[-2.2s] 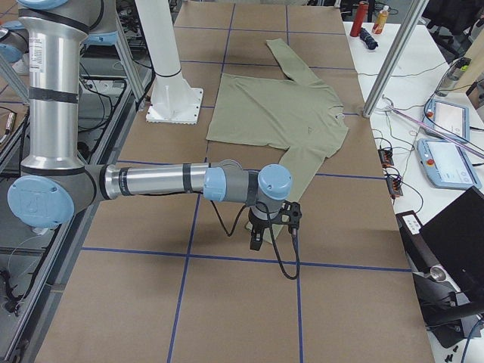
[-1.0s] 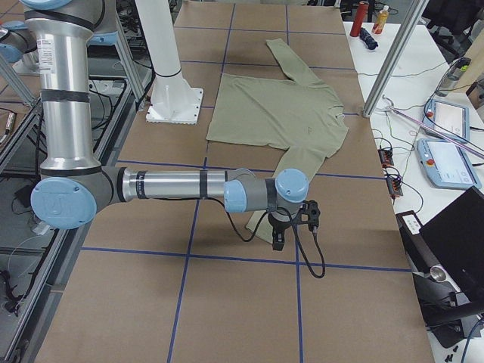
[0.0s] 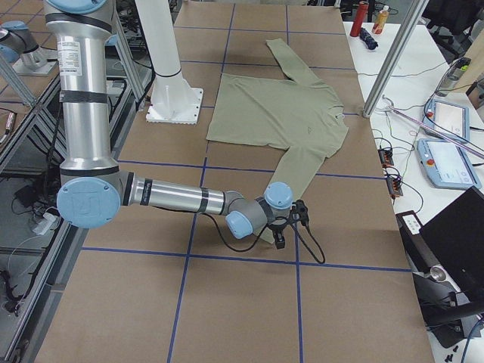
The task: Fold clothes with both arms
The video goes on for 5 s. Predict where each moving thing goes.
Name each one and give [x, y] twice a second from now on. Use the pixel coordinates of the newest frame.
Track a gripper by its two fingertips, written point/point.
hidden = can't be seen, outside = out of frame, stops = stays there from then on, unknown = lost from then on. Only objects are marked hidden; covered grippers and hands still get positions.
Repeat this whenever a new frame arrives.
olive green long-sleeve shirt: [282, 126] [282, 126] [282, 126] [282, 126] [282, 125] [282, 125] [282, 123] [283, 120] [281, 116] [280, 112] [279, 110]
robot's right gripper: [272, 222]/[278, 244] [267, 222]/[271, 243] [262, 222]/[265, 243] [261, 223]/[264, 244] [260, 226]/[263, 242] [261, 231]/[262, 235] [264, 219]/[264, 220] [286, 178]/[286, 178] [308, 119]/[308, 120] [306, 83]/[306, 84] [293, 85]/[294, 85]

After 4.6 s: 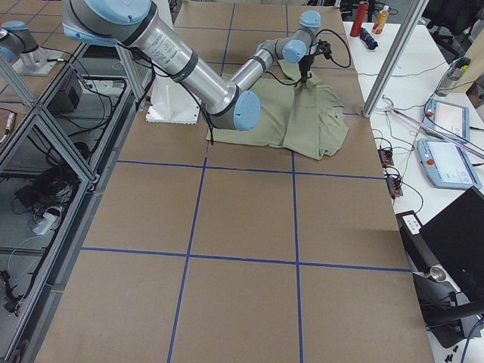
robot's left gripper: outside outside outside/[279, 0] outside/[279, 0] outside/[280, 1] outside/[284, 4] [282, 15]/[281, 21] [276, 29]/[278, 35] [273, 34]/[276, 41] [272, 37]/[274, 44] [271, 39]/[273, 45]
robot's right gripper: [302, 82]/[302, 82] [290, 83]/[290, 84] [289, 77]/[289, 77] [290, 72]/[290, 72] [284, 61]/[288, 71] [286, 62]/[289, 75] [292, 76]/[293, 89] [295, 98]/[297, 110] [290, 107]/[293, 120] stops

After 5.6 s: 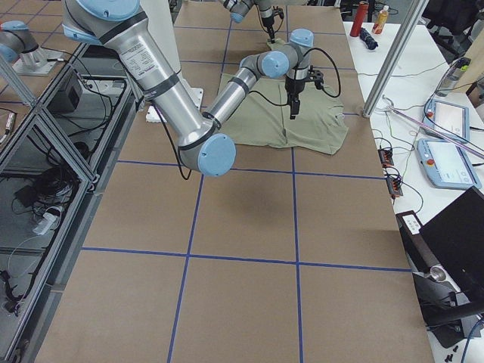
robot's left gripper: [272, 42]/[273, 43] [273, 41]/[273, 41] [283, 43]/[283, 43] [301, 48]/[301, 48] [304, 63]/[305, 64] [300, 94]/[301, 94] [292, 113]/[293, 114] [288, 106]/[296, 111] [287, 80]/[291, 86] [274, 53]/[273, 60] [264, 42]/[263, 49]
robot's right gripper: [289, 106]/[292, 119] [287, 107]/[290, 120] [282, 114]/[285, 129] [276, 124]/[279, 139] [278, 134]/[281, 150] [278, 135]/[281, 151] [279, 135]/[282, 151] [279, 132]/[282, 148] [270, 123]/[270, 139] [242, 121]/[240, 136] [217, 125]/[214, 140]

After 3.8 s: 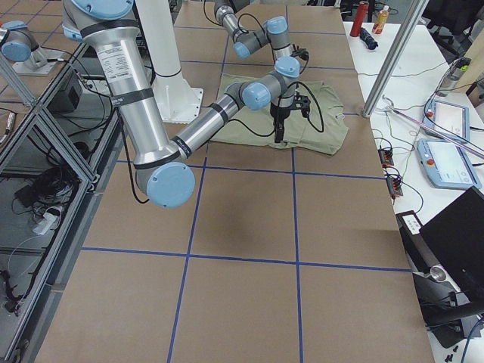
robot's left gripper: [289, 90]/[295, 96] [279, 60]/[279, 67] [267, 45]/[265, 51] [263, 40]/[261, 47] [261, 40]/[260, 46] [261, 40]/[259, 46] [261, 40]/[259, 46] [261, 40]/[259, 47] [261, 40]/[259, 47] [261, 41]/[259, 47] [249, 52]/[249, 59]
robot's right gripper: [275, 126]/[276, 142] [253, 121]/[251, 137] [224, 124]/[221, 138] [213, 129]/[210, 143] [210, 133]/[207, 146] [210, 130]/[207, 142] [211, 131]/[208, 143] [211, 133]/[209, 143] [210, 138]/[209, 143] [210, 137]/[210, 138] [211, 128]/[211, 128]

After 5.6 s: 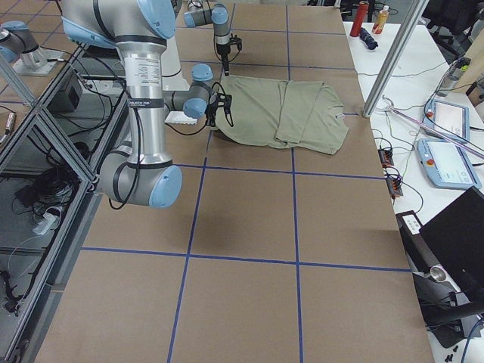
olive green long-sleeve shirt: [279, 113] [280, 113] [280, 113] [280, 113] [280, 112] [274, 110] [260, 106] [261, 108] [274, 109] [278, 110] [280, 111]
robot's left gripper: [225, 68]/[227, 76] [225, 70]/[226, 78] [225, 71]/[226, 78] [225, 74]/[226, 78] [226, 74]/[226, 74] [220, 63]/[220, 63] [199, 53]/[199, 53] [215, 47]/[215, 48] [256, 44]/[256, 44] [287, 52]/[287, 52] [298, 66]/[298, 66]
robot's right gripper: [213, 126]/[213, 126] [215, 126]/[214, 126] [215, 127]/[215, 127] [216, 128]/[216, 128] [216, 127]/[216, 128] [211, 122]/[211, 123] [192, 111]/[192, 111] [209, 114]/[209, 115] [253, 115]/[253, 116] [295, 122]/[295, 122] [305, 132]/[305, 132]

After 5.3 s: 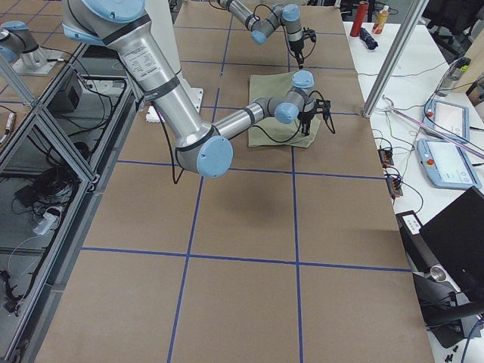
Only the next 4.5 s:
olive green long-sleeve shirt: [282, 111] [282, 112] [282, 112] [282, 112] [281, 112] [280, 112] [273, 115] [249, 125] [232, 131] [226, 132]
robot's left gripper: [300, 69]/[300, 69] [302, 69]/[302, 70] [300, 60]/[303, 67] [294, 50]/[298, 57] [293, 48]/[296, 56] [293, 48]/[296, 56] [293, 48]/[296, 55] [286, 50]/[288, 57] [273, 58]/[273, 65] [245, 76]/[247, 84]
robot's right gripper: [307, 134]/[307, 134] [309, 133]/[309, 134] [294, 125]/[293, 138] [266, 130]/[263, 145] [259, 134]/[257, 148] [254, 142]/[254, 145] [241, 141]/[241, 141] [202, 142]/[202, 142] [168, 135]/[168, 135] [188, 121]/[184, 132]

